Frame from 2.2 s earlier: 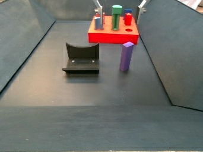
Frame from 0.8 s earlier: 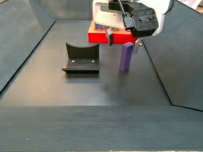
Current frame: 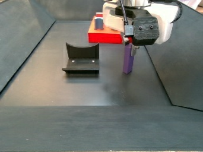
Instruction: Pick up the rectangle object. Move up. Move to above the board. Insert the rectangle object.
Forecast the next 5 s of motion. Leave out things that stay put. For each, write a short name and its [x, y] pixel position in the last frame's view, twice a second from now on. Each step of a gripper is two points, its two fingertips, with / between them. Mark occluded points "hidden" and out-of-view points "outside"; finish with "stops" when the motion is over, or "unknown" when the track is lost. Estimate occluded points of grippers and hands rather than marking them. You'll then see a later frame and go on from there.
purple rectangular block: [129, 58] [130, 57] [131, 55] [131, 44] [130, 26] [128, 6] hidden hidden hidden hidden hidden
gripper: [125, 51]/[134, 55] [126, 51]/[135, 55] [127, 52]/[136, 56] [129, 38]/[139, 42] [125, 18]/[137, 22] outside outside outside outside outside outside

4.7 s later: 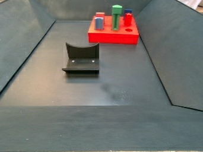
purple rectangular block: hidden hidden hidden hidden [109, 0] [110, 2] [109, 4] [108, 3] [106, 3] [103, 5] [102, 7]
gripper: outside outside outside outside outside outside outside outside outside outside outside/[101, 2]

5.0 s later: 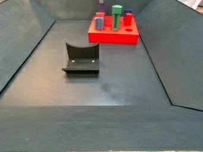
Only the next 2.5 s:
purple rectangular block: [102, 7] [101, 10] [100, 11] [98, 14] [98, 16] [97, 16]
gripper: outside/[101, 2] [100, 2]/[100, 5] [101, 3]/[100, 5] [98, 11]/[97, 13] [97, 14]/[98, 17] [96, 14]/[98, 17]

